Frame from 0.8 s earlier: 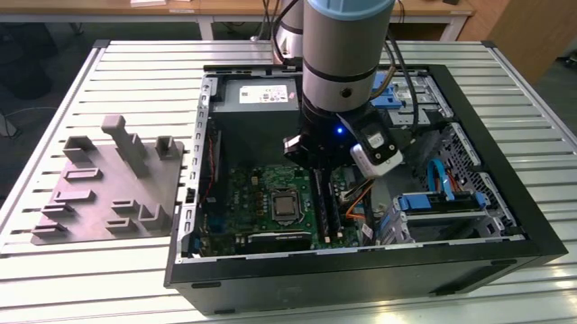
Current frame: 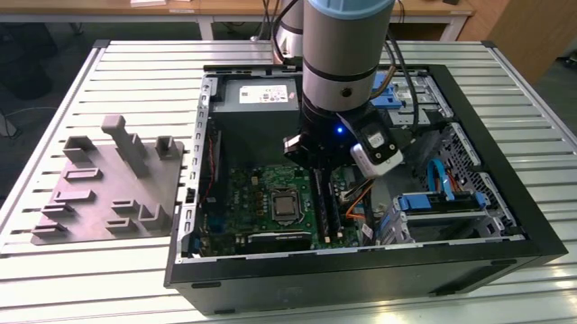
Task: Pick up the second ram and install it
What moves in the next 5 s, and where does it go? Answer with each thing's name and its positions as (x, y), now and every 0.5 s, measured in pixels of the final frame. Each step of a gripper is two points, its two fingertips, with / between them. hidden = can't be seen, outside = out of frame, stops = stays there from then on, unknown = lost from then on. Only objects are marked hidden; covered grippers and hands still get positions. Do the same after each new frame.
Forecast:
gripper: (325, 181)/(325, 181) (325, 182)/(325, 182) (323, 178)/(323, 178) (321, 174)/(321, 174) (320, 175)/(320, 175) (319, 177)/(319, 177) (319, 176)/(319, 176) (320, 174)/(320, 174) (321, 181)/(321, 181) (322, 190)/(322, 190) (324, 200)/(324, 200)

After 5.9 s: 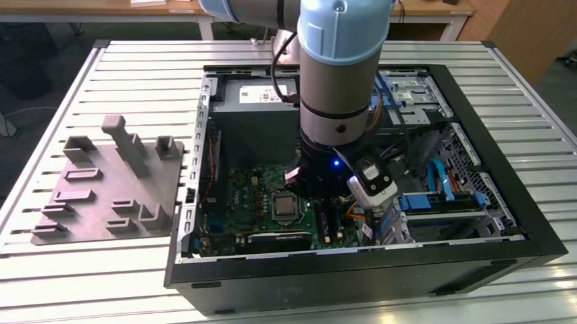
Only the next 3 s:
gripper: (325, 211)/(325, 211) (325, 213)/(325, 213) (326, 212)/(325, 212) (326, 208)/(326, 208) (325, 198)/(324, 198) (324, 194)/(324, 194) (326, 189)/(325, 189)

